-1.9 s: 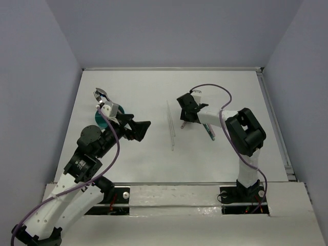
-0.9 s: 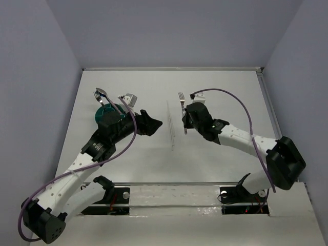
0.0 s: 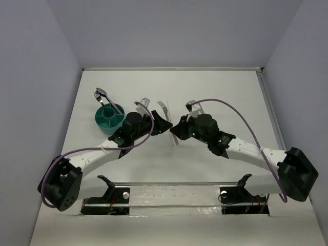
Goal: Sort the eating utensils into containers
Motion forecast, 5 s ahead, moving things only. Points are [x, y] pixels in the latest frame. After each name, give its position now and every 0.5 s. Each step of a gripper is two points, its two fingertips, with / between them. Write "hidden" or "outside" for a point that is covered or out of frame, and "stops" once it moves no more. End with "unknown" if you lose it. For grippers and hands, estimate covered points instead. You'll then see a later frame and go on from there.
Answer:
pink-handled fork: [169, 123] [169, 125] [151, 106] [110, 97] hidden hidden hidden hidden hidden hidden [102, 103]
robot's left gripper: [167, 125]/[172, 124] [171, 124]/[172, 124] [156, 108]/[158, 107] [103, 88]/[105, 87] [92, 97]/[94, 96] [95, 99]/[96, 98] [97, 98]/[99, 97] [94, 102]/[109, 95] [92, 89]/[111, 81] [119, 107]/[136, 107] [130, 113]/[147, 118]
robot's right gripper: [170, 129]/[171, 129] [169, 132]/[169, 132] [167, 134]/[177, 128] [177, 133]/[189, 127] [180, 132]/[192, 127] [180, 132]/[192, 127] [180, 133]/[192, 127] [181, 131]/[193, 126] [191, 127]/[201, 125] [204, 128]/[210, 129] [203, 127]/[210, 128]

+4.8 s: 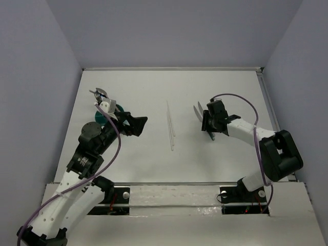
teal-handled knife: [203, 123] [203, 123] [203, 123] [202, 123] [200, 123] [183, 116] [159, 111] [147, 110] [142, 110] [120, 99] [105, 93]
robot's left gripper: [130, 112]/[146, 117] [131, 113]/[147, 119] [131, 113]/[147, 119] [131, 112]/[148, 118] [131, 112]/[148, 118] [138, 113]/[150, 117] [145, 115]/[150, 116] [148, 118]/[151, 118] [147, 116]/[148, 116] [130, 109]/[131, 108] [107, 99]/[109, 98]
robot's right gripper: [203, 128]/[210, 128] [204, 129]/[210, 130] [203, 130]/[205, 130] [203, 129]/[208, 130] [201, 132]/[202, 132] [187, 127]/[188, 127] [161, 125]/[161, 125] [151, 123]/[152, 122] [148, 126]/[149, 126] [154, 135]/[162, 129] [168, 139]/[178, 133]

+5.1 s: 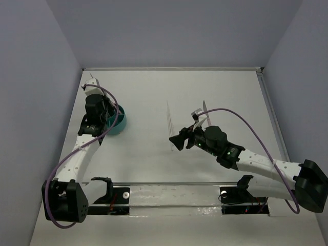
teal-handled knife: [104, 94] [107, 97] [110, 99] [113, 100] [120, 104] [126, 107] stops
pink-handled knife: [208, 119] [208, 119] [208, 119] [208, 119] [208, 119] [208, 119] [208, 119] [208, 119] [208, 119] [202, 116] [169, 112]
robot's left gripper: [106, 99]/[107, 98] [107, 101]/[108, 101] [100, 96]/[102, 95] [115, 102]/[116, 101] [116, 107]/[119, 106] [107, 106]/[124, 101] [118, 99]/[135, 96] [123, 103]/[140, 103] [129, 104]/[146, 108] [135, 105]/[150, 110] [146, 110]/[156, 113]
robot's right gripper: [169, 137]/[179, 132] [173, 135]/[182, 129] [172, 136]/[182, 131] [172, 136]/[182, 131] [173, 136]/[182, 130] [177, 132]/[186, 128] [200, 125]/[211, 126] [208, 128]/[217, 131] [207, 130]/[214, 131] [208, 130]/[208, 131] [175, 127]/[176, 127]

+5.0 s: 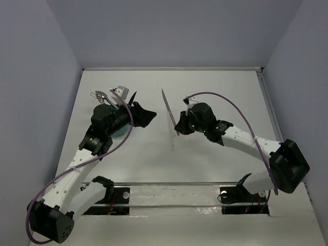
pink-handled knife: [170, 112] [154, 111] [149, 112] [145, 111] [118, 100] [109, 97] [109, 101] [110, 104] [111, 108] stops
robot's left gripper: [145, 110]/[156, 113] [150, 115]/[158, 117] [154, 116]/[155, 116] [150, 115]/[151, 115] [122, 103]/[123, 103] [108, 102]/[110, 101] [110, 105]/[111, 104] [110, 107]/[113, 106] [105, 106]/[117, 103] [106, 101]/[121, 97] [101, 98]/[119, 97]
robot's right gripper: [176, 127]/[177, 127] [160, 129]/[161, 128] [156, 129]/[156, 129] [153, 130]/[164, 123] [168, 134]/[180, 127] [174, 137]/[186, 131] [174, 137]/[186, 131] [174, 136]/[186, 131] [174, 138]/[185, 133] [174, 137]/[177, 136] [172, 142]/[176, 141]

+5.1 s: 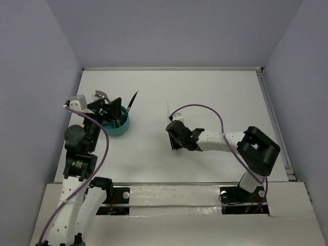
white chopstick: [170, 130] [170, 130] [165, 132] [157, 121] [153, 121] [146, 117] [139, 112] [101, 106] hidden hidden hidden
robot's left gripper: [102, 99]/[120, 97] [106, 99]/[123, 98] [111, 99]/[127, 99] [128, 111]/[139, 112] [142, 122]/[149, 121] [150, 120]/[152, 119] [143, 112]/[144, 112] [105, 102]/[106, 102] [90, 104]/[91, 103] [91, 105]/[92, 104] [92, 108]/[99, 103]
robot's right gripper: [172, 143]/[177, 142] [170, 147]/[173, 145] [171, 145]/[171, 145] [164, 136]/[164, 136] [161, 137]/[161, 137] [157, 140]/[157, 140] [156, 143]/[165, 137] [167, 143]/[176, 138] [172, 144]/[182, 138] stops

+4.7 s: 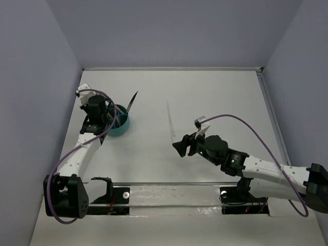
pink-handled knife: [112, 110] [124, 109] [130, 109] stops
white chopstick: [171, 126] [171, 126] [171, 126] [168, 126] [162, 122] [157, 113] [145, 117] [141, 119] [119, 113] [94, 105] [89, 107]
robot's left gripper: [93, 105]/[95, 105] [89, 106]/[101, 98] [89, 98]/[101, 91] [108, 102]/[120, 99] [118, 104]/[129, 103] [135, 110]/[143, 110] [137, 111]/[145, 111] [140, 111]/[141, 111] [123, 106]/[124, 106] [86, 101]/[87, 100] [81, 101]/[82, 100]
robot's right gripper: [173, 143]/[183, 138] [174, 145]/[183, 141] [175, 139]/[182, 138] [171, 140]/[175, 139] [169, 138]/[169, 138] [164, 126]/[164, 126] [154, 132]/[154, 132] [151, 136]/[151, 136] [152, 143]/[161, 136] [159, 144]/[168, 137] [164, 141]/[173, 136]

